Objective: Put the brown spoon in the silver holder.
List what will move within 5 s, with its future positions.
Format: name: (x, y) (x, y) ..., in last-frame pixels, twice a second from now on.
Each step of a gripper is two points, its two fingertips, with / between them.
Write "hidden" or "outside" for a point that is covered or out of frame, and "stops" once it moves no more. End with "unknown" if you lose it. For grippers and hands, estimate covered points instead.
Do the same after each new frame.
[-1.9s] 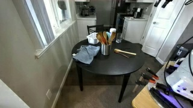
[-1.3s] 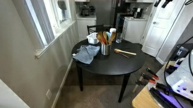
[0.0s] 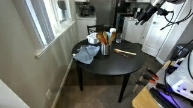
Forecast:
gripper: (141, 25)/(136, 25) (133, 33)/(128, 32) (132, 36)/(127, 36) (132, 37)/(127, 37) (131, 43)/(126, 44) (125, 45)/(120, 46) (125, 51)/(121, 53) (125, 53)/(122, 55) (124, 53)/(121, 55) (122, 54)/(121, 55) (122, 54)/(121, 54)

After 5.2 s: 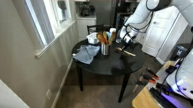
dark brown wooden spoon: (123, 51) (124, 40) (121, 33) (118, 31) (113, 31) (109, 31) (106, 32) (103, 33) (100, 34) (104, 34) (108, 33)
gripper: (123, 51)/(122, 52) (124, 40)/(124, 41) (121, 33)/(120, 33) (117, 29)/(117, 29) (112, 30)/(112, 31) (108, 28)/(107, 28) (106, 32)/(105, 32) (102, 32)/(102, 33) (99, 34)/(98, 35) (105, 33)/(104, 33) (107, 32)/(107, 32)

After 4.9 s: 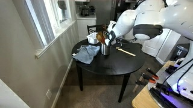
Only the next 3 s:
dark brown wooden spoon: (108, 33) (106, 35) (105, 37) (106, 40) stops
gripper: (108, 31)/(107, 32) (105, 33)/(105, 34) (105, 34)/(104, 35) (107, 34)/(103, 37) (107, 32)/(102, 36) (112, 31)/(106, 34) (120, 33)/(114, 36)

